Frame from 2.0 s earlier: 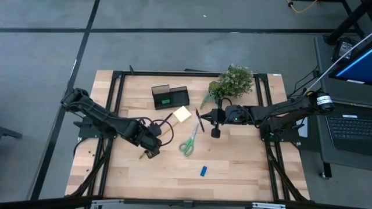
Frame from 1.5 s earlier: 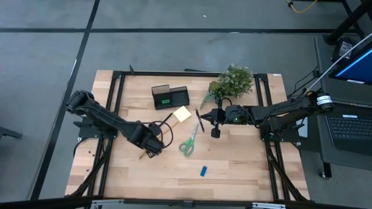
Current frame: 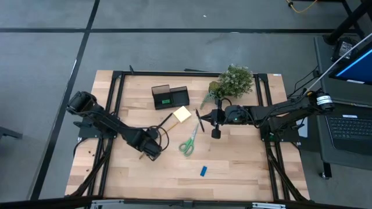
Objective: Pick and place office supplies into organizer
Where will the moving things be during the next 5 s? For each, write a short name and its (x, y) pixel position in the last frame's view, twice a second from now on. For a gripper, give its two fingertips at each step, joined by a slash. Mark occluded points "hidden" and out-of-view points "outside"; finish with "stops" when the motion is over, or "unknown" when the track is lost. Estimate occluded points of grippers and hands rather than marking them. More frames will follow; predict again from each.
yellow pencil: (152, 146) (152, 146) (152, 146) (152, 146) (152, 146) (152, 147) (152, 147) (151, 147) (150, 146) (150, 143) (153, 134)
robot's left gripper: (147, 144)/(151, 148) (149, 142)/(152, 146) (148, 143)/(151, 147) (147, 143)/(151, 147) (147, 144)/(150, 147) (147, 145)/(150, 147) (148, 145)/(149, 147) (148, 145)/(149, 146) (147, 145)/(148, 146) (149, 144)/(150, 145) (153, 132)/(154, 133)

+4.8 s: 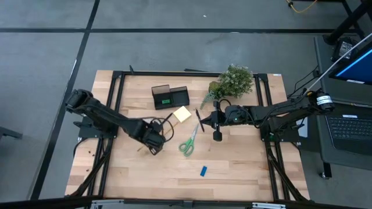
yellow pencil: (151, 140) (155, 124) (151, 112) (146, 103) (147, 94) (149, 85) (148, 84) (146, 88) (146, 87) (145, 87) hidden
robot's left gripper: (151, 139)/(151, 140) (154, 122)/(155, 123) (151, 111)/(152, 111) (143, 100)/(144, 101) (149, 92)/(149, 93) (150, 83)/(150, 84) (149, 82)/(149, 83) (145, 88)/(145, 89) (143, 90)/(143, 91) (142, 87)/(142, 88) (147, 84)/(147, 85)
robot's right gripper: (200, 123)/(200, 122) (200, 123)/(200, 122) (200, 123)/(200, 122) (200, 122)/(200, 121) (200, 122)/(200, 121) (200, 120)/(200, 119) (200, 119)/(200, 118) (200, 119)/(201, 118) (200, 119)/(201, 118) (200, 117)/(200, 117) (200, 114)/(200, 114)

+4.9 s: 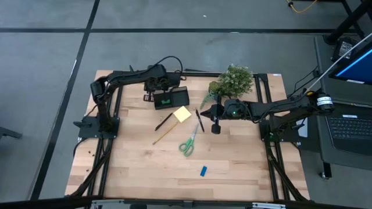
robot's left gripper: (146, 84)/(146, 85) (147, 84)/(147, 85) (149, 88)/(149, 90) (150, 88)/(150, 89) (151, 87)/(150, 91) (158, 81)/(157, 85) (154, 71)/(154, 75) (156, 63)/(156, 68) (165, 85)/(165, 89) (162, 117)/(161, 120) (163, 131)/(163, 135)
robot's right gripper: (200, 114)/(200, 114) (200, 114)/(201, 114) (200, 114)/(201, 114) (201, 114)/(201, 114) (201, 115)/(201, 114) (201, 115)/(201, 114) (201, 115)/(201, 114) (201, 115)/(201, 114) (201, 115)/(201, 114) (201, 123)/(201, 123) (201, 134)/(201, 133)

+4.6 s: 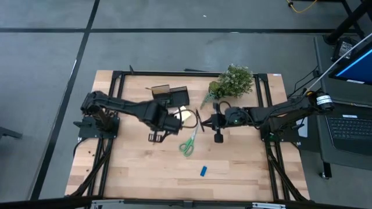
robot's left gripper: (160, 120)/(160, 123) (163, 133)/(163, 137) (162, 134)/(162, 138) (159, 131)/(159, 134) (164, 133)/(164, 137) (162, 127)/(163, 130) (158, 121)/(160, 125) (157, 121)/(159, 127) stops
robot's right gripper: (201, 125)/(201, 125) (202, 136)/(202, 136) (203, 140)/(203, 139) (202, 137)/(202, 137) (203, 130)/(203, 129) stops

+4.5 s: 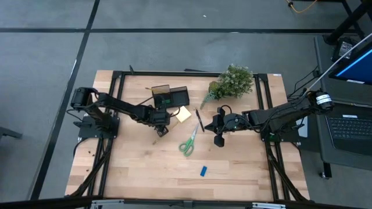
robot's left gripper: (159, 119)/(163, 124) (159, 121)/(162, 127) (160, 125)/(162, 129) (160, 126)/(160, 127) (156, 125)/(156, 125) (155, 117)/(155, 118) (145, 100)/(145, 101) (145, 90)/(145, 91) (148, 88)/(147, 88) stops

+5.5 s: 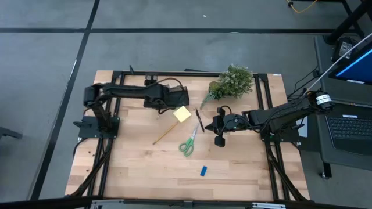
robot's left gripper: (147, 81)/(147, 85) (145, 82)/(148, 86) (156, 110)/(158, 113) (160, 124)/(161, 125) (160, 130)/(160, 130) (160, 131)/(160, 131) (160, 131)/(160, 131) (158, 138)/(158, 138) (154, 144)/(154, 144) stops
robot's right gripper: (205, 129)/(205, 128) (205, 129)/(205, 128) (205, 129)/(205, 128) (202, 127)/(202, 127) (201, 122)/(201, 121) (204, 136)/(204, 135) (206, 150)/(206, 150) (203, 157)/(202, 156) (204, 164)/(201, 160) (206, 174)/(201, 168) (207, 174)/(201, 169)

